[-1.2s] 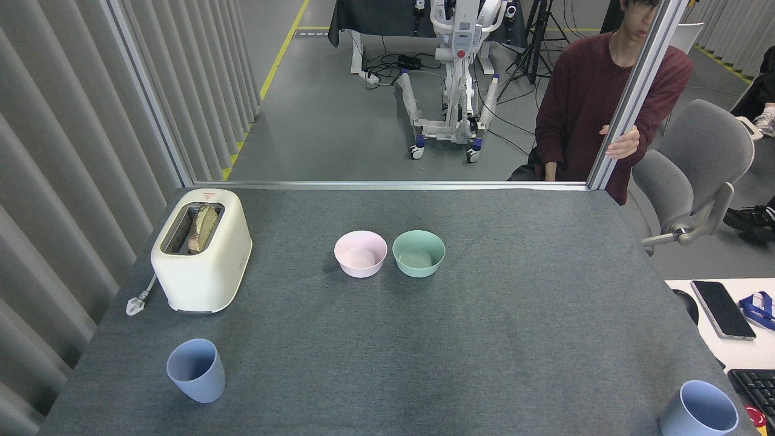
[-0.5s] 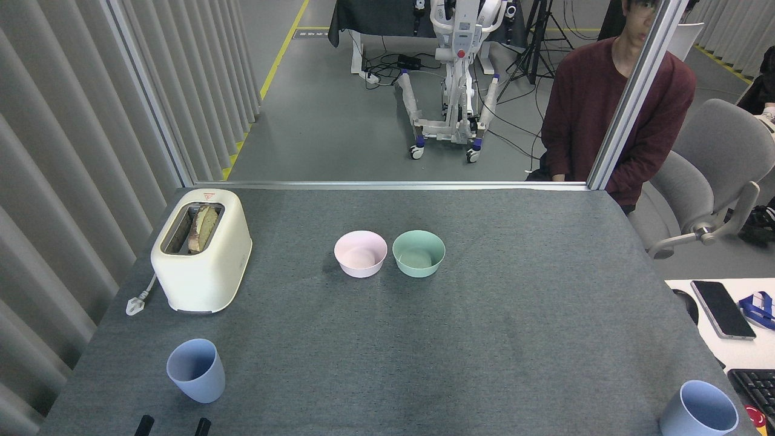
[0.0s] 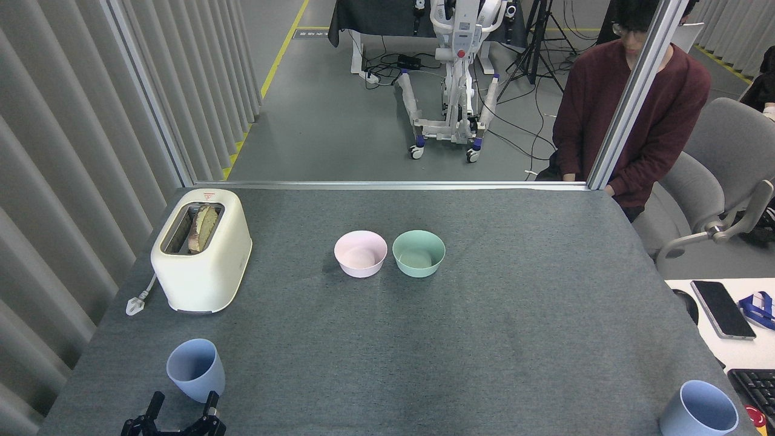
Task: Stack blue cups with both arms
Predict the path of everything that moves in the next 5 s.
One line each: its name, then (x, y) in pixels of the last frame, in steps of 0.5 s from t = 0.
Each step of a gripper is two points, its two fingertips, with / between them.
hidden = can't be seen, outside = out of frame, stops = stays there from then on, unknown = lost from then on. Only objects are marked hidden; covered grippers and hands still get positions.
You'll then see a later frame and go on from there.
blue cup: (196, 371) (195, 369) (234, 353) (325, 354) (401, 384) (412, 400) stops
robot's left gripper: (171, 394)/(220, 395) (176, 377)/(224, 377) (219, 350)/(245, 352) (338, 343)/(363, 358) (406, 372)/(438, 402) (404, 383)/(444, 420) (401, 387)/(441, 424) (375, 394)/(417, 426) (304, 398)/(348, 420) (180, 401)/(227, 402) (175, 411)/(223, 411)
robot's right gripper: outside outside outside outside outside outside outside outside outside outside outside/(647, 430)

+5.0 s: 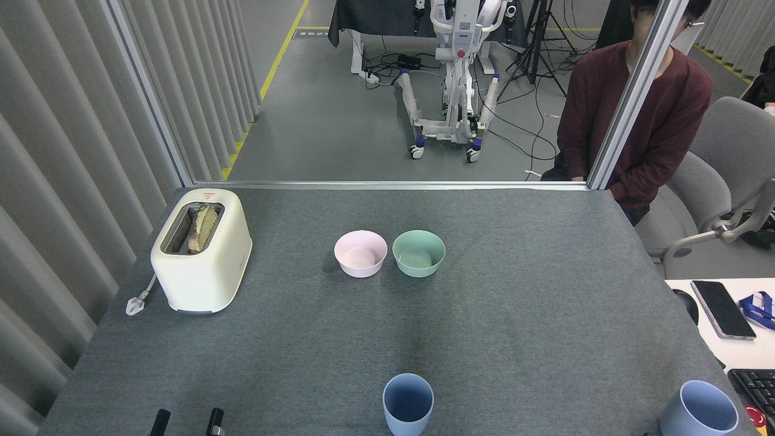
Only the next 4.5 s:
blue cup: (699, 412) (699, 412) (699, 412) (697, 404) (590, 379) (479, 368) (414, 375) (414, 384) (406, 392) (411, 392)
robot's left gripper: (175, 411)/(223, 411) (174, 412)/(222, 412) (173, 411)/(220, 412) (172, 411)/(220, 413) (171, 414)/(219, 415) (156, 414)/(205, 414) (153, 414)/(202, 414) (149, 414)/(198, 414) (148, 410)/(198, 411) (150, 419)/(200, 423)
robot's right gripper: outside/(647, 431) outside/(657, 419) (730, 435)/(669, 417) (718, 402)/(688, 393) (618, 373)/(604, 374) (420, 344)/(407, 351) (406, 359)/(393, 368) (441, 361)/(389, 392) (534, 302)/(478, 316) outside

